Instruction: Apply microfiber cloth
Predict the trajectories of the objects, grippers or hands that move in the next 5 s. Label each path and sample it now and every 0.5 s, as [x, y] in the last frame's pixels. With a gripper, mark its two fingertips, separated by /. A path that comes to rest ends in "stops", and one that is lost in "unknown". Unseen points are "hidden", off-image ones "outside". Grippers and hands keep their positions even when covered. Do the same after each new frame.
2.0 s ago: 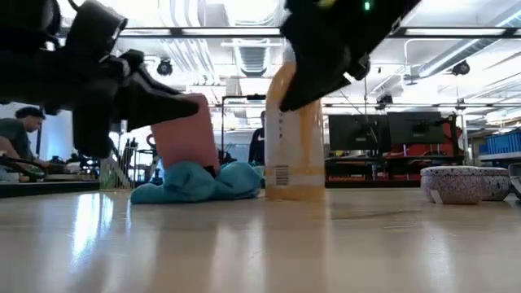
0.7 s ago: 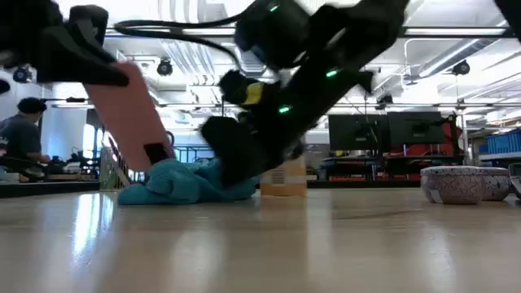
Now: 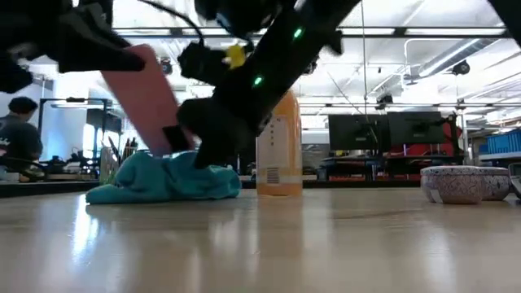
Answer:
pink smartphone: [148, 102] [147, 148] [143, 171] [144, 171] [145, 166] [145, 166] [147, 166] [151, 165] [157, 164] [174, 149] [207, 103]
teal microfiber cloth: [167, 181] [165, 184] [166, 187] [166, 187] [166, 186] [166, 186] [166, 187] [166, 187] [169, 187] [180, 186] [182, 185]
left gripper: [144, 63]/[135, 49] [151, 144]/[157, 129] [135, 183]/[153, 162] [128, 187]/[143, 166] [126, 185]/[133, 165] [128, 185]/[133, 168] [130, 187]/[134, 169] [132, 189]/[136, 171] [135, 190]/[137, 171] [136, 188]/[137, 169] [135, 190]/[138, 175]
right gripper: [198, 167]/[203, 162] [210, 158]/[218, 155] [192, 166]/[199, 162] [165, 170]/[170, 159] [138, 171]/[140, 153] [123, 169]/[124, 149] [120, 171]/[122, 149] [126, 175]/[129, 153] [132, 177]/[137, 155] [144, 153]/[151, 135] [168, 86]/[174, 75]

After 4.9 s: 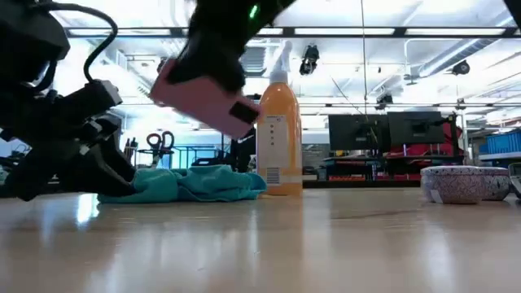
pink smartphone: [207, 98] [206, 122] [206, 145] [204, 162] [202, 174] [199, 183] [199, 182] [199, 182] [199, 182] [198, 172] [199, 178]
teal microfiber cloth: [182, 185] [183, 185] [184, 185] [185, 187] [186, 188] [187, 190] [188, 190] [188, 190] [188, 190] [199, 173] [197, 184]
left gripper: [133, 192]/[137, 177] [141, 182]/[145, 169] [149, 172]/[153, 161] [142, 174]/[147, 166] [126, 186]/[132, 179] [119, 188]/[126, 183] [149, 156]/[154, 152] [147, 176]/[151, 171] [155, 168]/[161, 161] [155, 168]/[160, 162] [152, 163]/[157, 157]
right gripper: [168, 81]/[174, 70] [167, 107]/[174, 96] [167, 133]/[174, 123] [167, 153]/[173, 144] [167, 170]/[172, 162] [175, 179]/[179, 172] [212, 160]/[216, 152] [241, 188]/[237, 181] [235, 200]/[229, 171] [195, 120]/[190, 114] [216, 160]/[210, 155]

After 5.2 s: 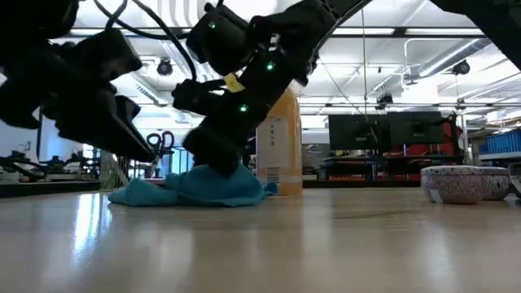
pink smartphone: [199, 181] [204, 177] [242, 176] [251, 177] [251, 177] [250, 175] [243, 177] [247, 194] [249, 196] [256, 194] [259, 193]
teal microfiber cloth: [197, 188] [199, 181] [259, 181] [270, 187] [266, 193] [259, 186] [250, 181] [248, 185] [250, 181] [262, 186] [265, 185]
left gripper: [151, 160]/[155, 155] [131, 182]/[138, 177] [153, 181]/[160, 177] [176, 182]/[189, 175] [199, 186]/[219, 172] [213, 154]/[223, 147] [228, 147]/[235, 141] [263, 181]/[268, 174] [246, 194]/[251, 186] [224, 201]/[231, 191] [215, 203]/[222, 193]
right gripper: [225, 176]/[218, 171] [241, 148]/[235, 145] [322, 135]/[314, 133] [336, 154]/[327, 150] [331, 176]/[320, 170] [323, 179]/[311, 173] [296, 182]/[288, 179] [284, 171]/[277, 166] [279, 152]/[273, 147] [241, 158]/[234, 150] [325, 136]/[321, 126]

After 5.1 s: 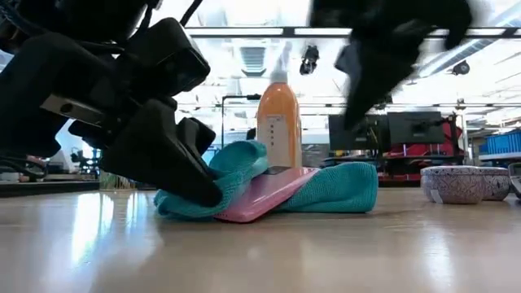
pink smartphone: [260, 193] [260, 193] [239, 187] [221, 194] [212, 195] [197, 202] [188, 207] [190, 207] [190, 204] [192, 192] [191, 184]
teal microfiber cloth: [265, 185] [264, 186] [250, 177] [218, 185] [207, 183] [221, 181] [237, 179] [242, 183] [251, 192] [257, 193] [253, 198]
left gripper: [214, 203]/[221, 194] [214, 203]/[221, 194] [212, 206]/[219, 195] [176, 216]/[183, 205] [149, 215]/[156, 205] [141, 196]/[148, 187] [164, 163]/[170, 155] [199, 151]/[205, 144] [204, 173]/[210, 166] [190, 179]/[196, 173] [182, 181]/[190, 177]
right gripper: [348, 129]/[345, 120] [346, 203]/[342, 191] [270, 144]/[264, 137] [237, 173]/[230, 166] [211, 182]/[205, 176] [197, 191]/[190, 185] [194, 196]/[187, 189] [196, 197]/[188, 190] [197, 196]/[189, 188] [256, 186]/[248, 179] [284, 193]/[278, 187]

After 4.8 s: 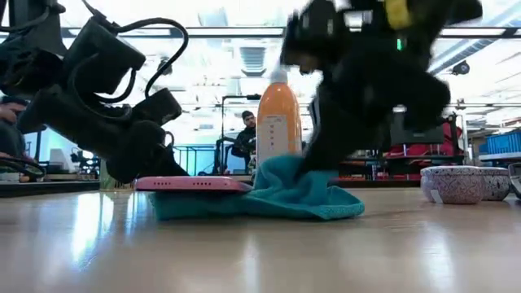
pink smartphone: [195, 184] [190, 186] [191, 190] [195, 187] [204, 179] [213, 171] [226, 144] [245, 89] [234, 123] [226, 162] [231, 174]
teal microfiber cloth: [260, 195] [254, 197] [257, 196] [251, 203] [248, 199] [245, 195] [243, 193] [244, 193] [236, 191] [230, 192] [230, 194]
left gripper: [182, 181]/[190, 177] [179, 182]/[186, 178] [174, 184]/[180, 179] [171, 185]/[177, 180] [169, 184]/[175, 179] [167, 184]/[173, 178] [165, 184]/[172, 177] [166, 184]/[173, 177] [159, 184]/[167, 176] [153, 184]/[162, 176] [153, 184]/[162, 176]
right gripper: [300, 180]/[293, 174] [263, 177]/[255, 167] [234, 173]/[224, 146] [221, 211]/[213, 173] [225, 198]/[219, 168] [230, 184]/[225, 163] [241, 136]/[240, 126] [264, 36]/[269, 41] [259, 69]/[266, 71] [267, 124]/[271, 120] [305, 162]/[300, 155]

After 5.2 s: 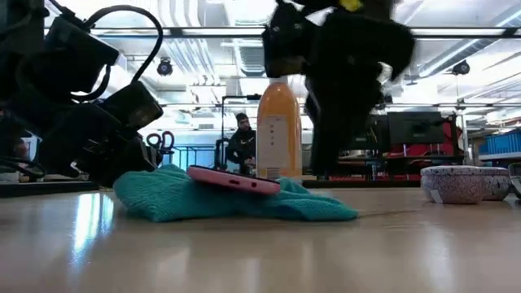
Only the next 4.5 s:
pink smartphone: [233, 179] [223, 164] [214, 148] [173, 184] [162, 197] [167, 191] [184, 196] [204, 203] [199, 203] [204, 196]
teal microfiber cloth: [230, 195] [228, 181] [227, 167] [202, 185] [195, 191] [189, 185] [194, 183] [204, 184] [206, 182] [210, 173]
left gripper: [153, 184]/[162, 176] [153, 184]/[162, 176] [153, 184]/[162, 176] [145, 179]/[154, 171] [146, 172]/[153, 164] [110, 173]/[117, 165] [147, 185]/[154, 176] [205, 199]/[211, 190] [191, 200]/[197, 192] [194, 189]/[199, 181]
right gripper: [320, 177]/[312, 169] [297, 138]/[290, 131] [274, 99]/[267, 92] [193, 153]/[184, 145] [172, 176]/[166, 169] [206, 171]/[197, 163] [229, 171]/[219, 163] [247, 174]/[237, 165] [185, 168]/[177, 157] [214, 130]/[208, 123]

